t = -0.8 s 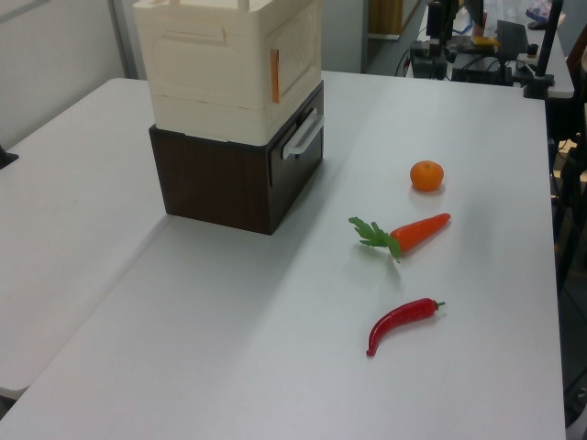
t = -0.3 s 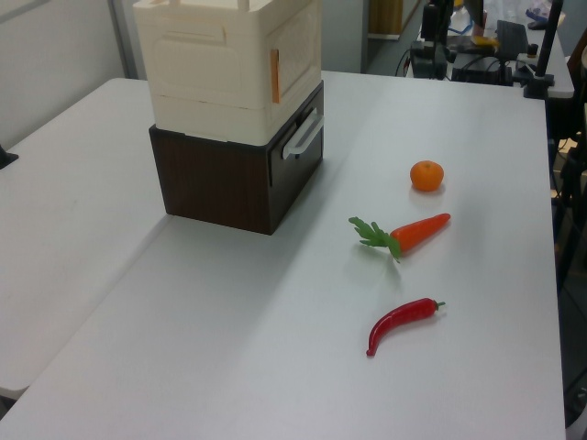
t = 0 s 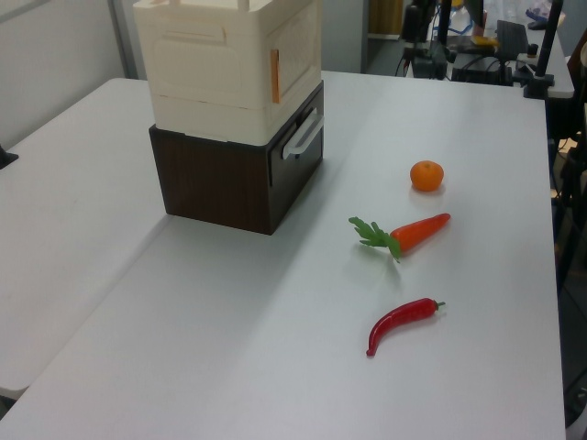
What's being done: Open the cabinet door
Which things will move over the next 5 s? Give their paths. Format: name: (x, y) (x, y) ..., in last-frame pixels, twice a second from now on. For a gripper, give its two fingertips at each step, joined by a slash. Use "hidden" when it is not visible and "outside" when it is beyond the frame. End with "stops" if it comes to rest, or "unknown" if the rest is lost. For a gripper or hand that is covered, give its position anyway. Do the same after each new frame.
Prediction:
cream cabinet door with orange handle: (293, 55) (293, 55) (293, 55) (293, 55) (293, 55) (293, 55) (298, 56) (308, 57) (317, 58) (322, 58) (325, 57)
gripper: (420, 44)/(408, 61) (356, 63)/(337, 79) (317, 60)/(298, 74) (298, 67)/(279, 83) (287, 77)/(276, 87) (283, 81)/(278, 86) (288, 84)/(285, 88) (314, 88)/(308, 94) (351, 45)/(331, 63) (328, 2)/(307, 15) (302, 37)/(282, 53)

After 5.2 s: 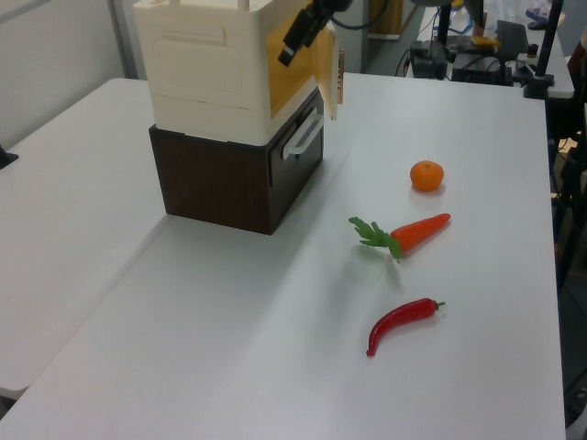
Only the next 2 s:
cream cabinet door with orange handle: (327, 57) (348, 53) (365, 46) (374, 41) (377, 38)
gripper: (304, 46)/(284, 63) (342, 52)/(323, 71) (359, 50)/(340, 70) (385, 67)/(369, 89) (419, 77)/(404, 97)

